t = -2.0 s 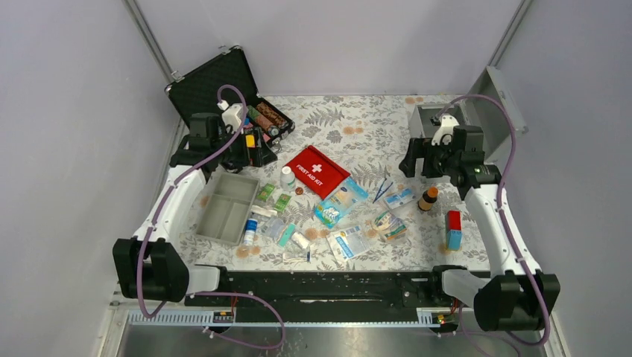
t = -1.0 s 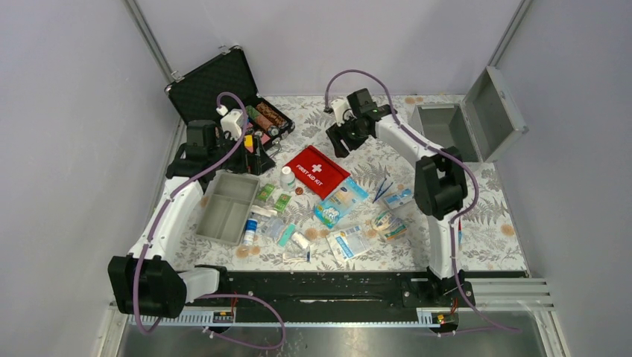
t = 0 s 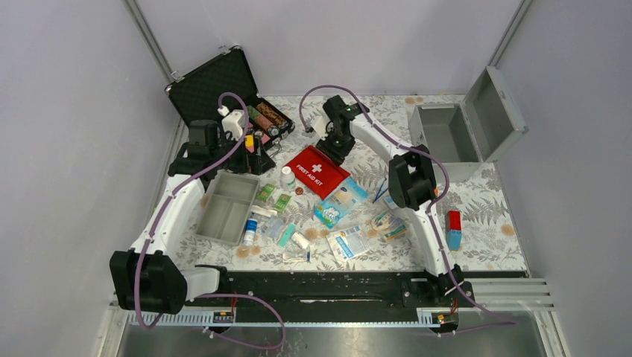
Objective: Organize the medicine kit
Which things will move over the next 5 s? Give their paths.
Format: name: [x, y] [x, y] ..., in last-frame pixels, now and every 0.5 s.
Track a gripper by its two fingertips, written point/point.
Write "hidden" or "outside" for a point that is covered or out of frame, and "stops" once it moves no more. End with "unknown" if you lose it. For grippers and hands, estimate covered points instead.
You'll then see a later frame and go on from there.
red first aid pouch: [317, 171] [327, 170] [337, 169] [342, 169] [330, 169] [327, 174] [321, 170] [307, 155] [293, 142] [278, 129] [278, 129]
robot's left gripper: [252, 159]/[274, 163] [252, 159]/[275, 163] [256, 147]/[278, 151] [290, 133]/[307, 138] [312, 148]/[326, 151] [328, 156]/[328, 156] [318, 159]/[318, 159] [300, 143]/[300, 143] [280, 126]/[281, 126] [268, 120]/[268, 120] [269, 121]/[269, 120]
robot's right gripper: [337, 166]/[342, 157] [337, 168]/[339, 163] [354, 163]/[354, 163] [354, 143]/[354, 143] [339, 143]/[339, 143] [336, 149]/[336, 148] [341, 187]/[344, 164] [355, 211]/[354, 196] [336, 194]/[333, 181] [341, 205]/[336, 195] [345, 202]/[345, 202]

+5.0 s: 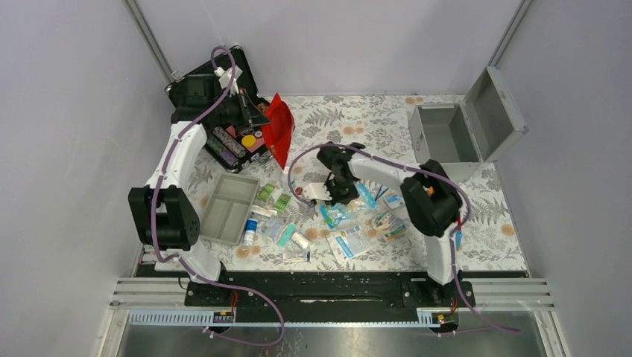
red first aid pouch: [278, 129] [309, 155] [320, 166] [325, 173] [321, 182] [321, 181] [321, 176] [323, 176] [326, 191] [330, 189] [326, 194]
blue and clear plastic packet: [348, 205] [316, 150] [306, 140] [302, 139] [308, 160] [310, 179] [311, 190] [312, 192] [313, 188] [315, 181] [313, 179]
robot's left gripper: [269, 120]/[269, 120] [302, 139]/[302, 139] [318, 152]/[318, 152] [317, 151]/[317, 151] [316, 159]/[316, 158] [318, 162]/[318, 162] [327, 170]/[327, 170] [325, 171]/[325, 171] [323, 173]/[323, 173] [318, 177]/[319, 177] [317, 182]/[317, 182]
robot's right gripper: [346, 202]/[346, 202] [337, 142]/[337, 142] [316, 127]/[316, 127] [308, 133]/[308, 133] [317, 147]/[317, 147] [325, 164]/[325, 164] [326, 176]/[326, 176] [325, 172]/[325, 172] [327, 167]/[327, 167] stops

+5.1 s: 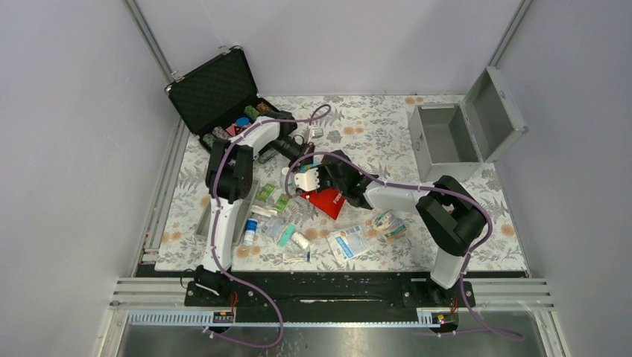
red first aid pouch: [326, 195] [333, 188] [330, 196] [328, 204] [326, 207] [324, 191] hidden [322, 169] [316, 166] [316, 157] [327, 145]
blue and clear plastic packet: [313, 178] [318, 183] [318, 188] [318, 193] [317, 197] [311, 197] [314, 193] [313, 179] hidden hidden [321, 149]
robot's left gripper: [317, 183]/[317, 183] [319, 180]/[319, 180] [321, 181]/[321, 181] [323, 190]/[323, 189] [323, 191]/[323, 191] [326, 185]/[326, 185] [327, 179]/[328, 179] [324, 176]/[324, 176] [315, 163]/[315, 163] [320, 154]/[320, 154] [319, 137]/[319, 137]
robot's right gripper: [325, 163]/[325, 163] [330, 169]/[330, 169] [336, 181]/[334, 163] [332, 191]/[331, 175] [329, 191]/[329, 191] [326, 189]/[326, 189] [331, 180]/[331, 180] [324, 168]/[324, 168] [317, 157]/[317, 157] [324, 147]/[324, 147] [328, 143]/[328, 143]

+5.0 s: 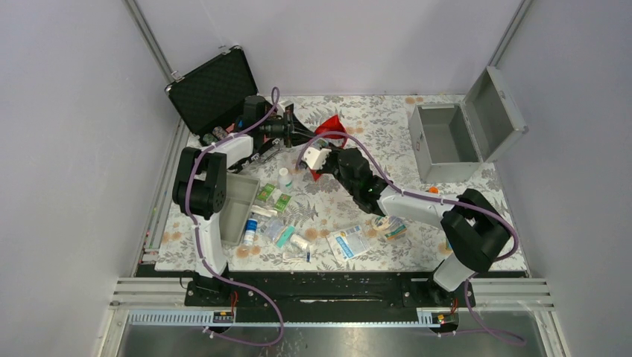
red first aid pouch: [327, 145] [321, 145] [325, 152] [334, 160] [328, 155] [323, 148] [323, 150] [322, 169] [327, 170] stops
blue and clear plastic packet: [321, 149] hidden hidden hidden hidden hidden hidden [326, 175] [328, 170] stops
robot's left gripper: [319, 137]/[319, 137] [315, 139]/[315, 139] [321, 153]/[321, 153] [330, 161]/[330, 160] [325, 157]/[325, 156] [318, 151]/[318, 151] [322, 145]/[323, 144] [322, 158]/[322, 158] [321, 159]/[321, 158] [319, 162]/[321, 159] [295, 120]/[310, 124]
robot's right gripper: [328, 144]/[328, 144] [325, 155]/[325, 155] [321, 157]/[321, 157] [330, 161]/[330, 161] [325, 154]/[325, 154] [321, 142]/[321, 142] [336, 151]/[334, 139] [340, 172]/[352, 147] [338, 173]/[358, 170] [338, 177]/[338, 177] [338, 170]/[338, 170]

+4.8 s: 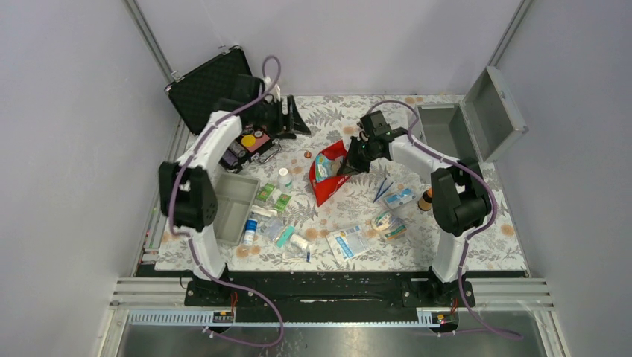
red first aid pouch: [330, 172] [330, 172] [329, 177] [330, 183] [330, 187] [331, 191] [333, 193] [339, 191] [350, 189] stops
blue and clear plastic packet: [328, 168] [327, 168] [322, 173] [321, 179] [320, 185] [321, 191] [322, 191] [329, 193] [335, 195] stops
robot's left gripper: [297, 137]/[311, 133] [313, 149]/[325, 156] [320, 160]/[325, 163] [320, 172]/[327, 176] [323, 177]/[324, 178] [320, 180]/[320, 180] [326, 177]/[326, 178] [328, 184]/[328, 184] [335, 185]/[335, 185] stops
robot's right gripper: [339, 174]/[339, 174] [339, 172]/[339, 172] [337, 178]/[337, 178] [337, 178]/[337, 178] [336, 179]/[336, 179] [329, 181]/[329, 181] [330, 184]/[330, 184] [334, 188]/[334, 188] [338, 183]/[347, 187] [350, 195]/[362, 194] [351, 199]/[363, 196]

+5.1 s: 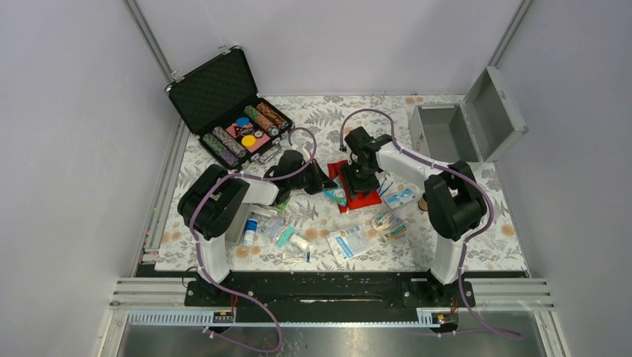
robot's right gripper: [351, 200]/[363, 196] [345, 202]/[358, 198] [345, 200]/[356, 197] [350, 197]/[350, 197] [341, 198]/[341, 198] [343, 202]/[343, 202] [345, 197]/[345, 197] [349, 190]/[349, 190] [344, 190]/[344, 190] [347, 195]/[347, 195] [351, 198]/[351, 198]

